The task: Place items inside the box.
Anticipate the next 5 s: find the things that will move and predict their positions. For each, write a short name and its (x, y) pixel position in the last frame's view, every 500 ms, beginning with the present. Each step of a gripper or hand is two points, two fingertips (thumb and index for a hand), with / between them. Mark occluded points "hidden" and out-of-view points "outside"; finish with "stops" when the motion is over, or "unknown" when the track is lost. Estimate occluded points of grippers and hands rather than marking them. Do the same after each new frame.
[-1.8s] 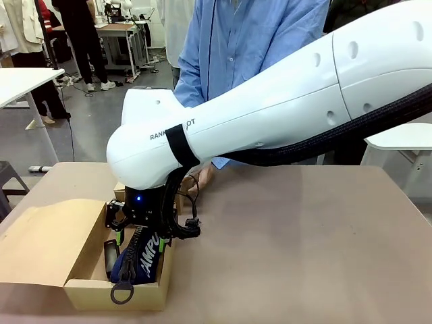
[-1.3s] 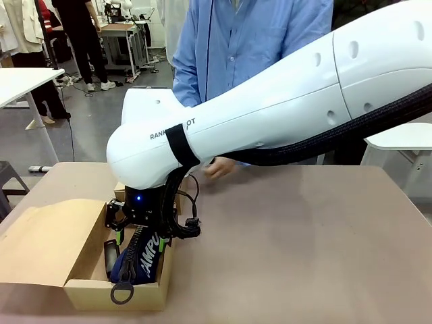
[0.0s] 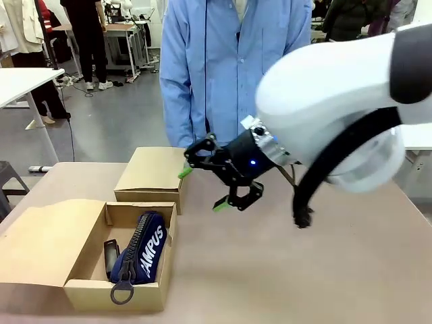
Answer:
hand on the left: outside outside outside outside (207, 171)/(202, 182) (212, 171)/(206, 182) (214, 171)/(208, 182) (215, 171)/(208, 182) stops
hand on the right: outside outside (282, 167)/(288, 178) (279, 165)/(284, 175) (289, 168)/(293, 178) (291, 170)/(296, 180) (294, 170)/(299, 180) (294, 170)/(299, 180) (295, 170)/(300, 180) stops
robot's right gripper: (211, 209)/(180, 178) (215, 183)/(190, 146) (369, 165)/(372, 110) (401, 195)/(403, 150) (422, 182)/outside (420, 183)/(431, 133) stops

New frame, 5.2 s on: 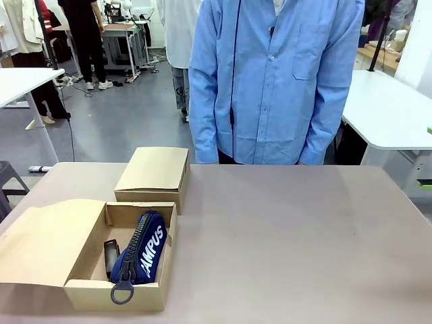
cardboard box with large hinged lid: (93, 253) (93, 253) (93, 254) (93, 253) (93, 253) (92, 248) (92, 241) (101, 240) (119, 247) (124, 251) (124, 252)
robot's left gripper: outside outside/(20, 234) (1, 257)/(26, 230) outside/(7, 230) outside/(13, 237) (16, 260)/(35, 231) (5, 232)/(29, 201) (51, 217)/(70, 186) (108, 219)/(117, 195) (111, 220)/(121, 196) (136, 215)/(140, 192)

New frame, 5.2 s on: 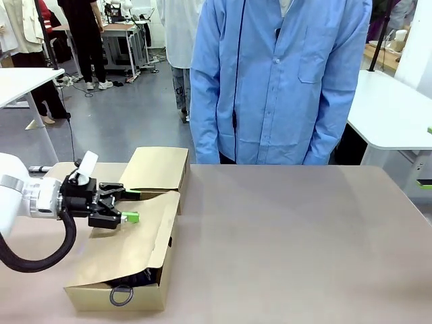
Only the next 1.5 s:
cardboard box with large hinged lid: (125, 253) (120, 267) stops
robot's left gripper: (144, 218)/(145, 196) (137, 233)/(145, 207) (127, 215)/(134, 190) (91, 162)/(92, 162)

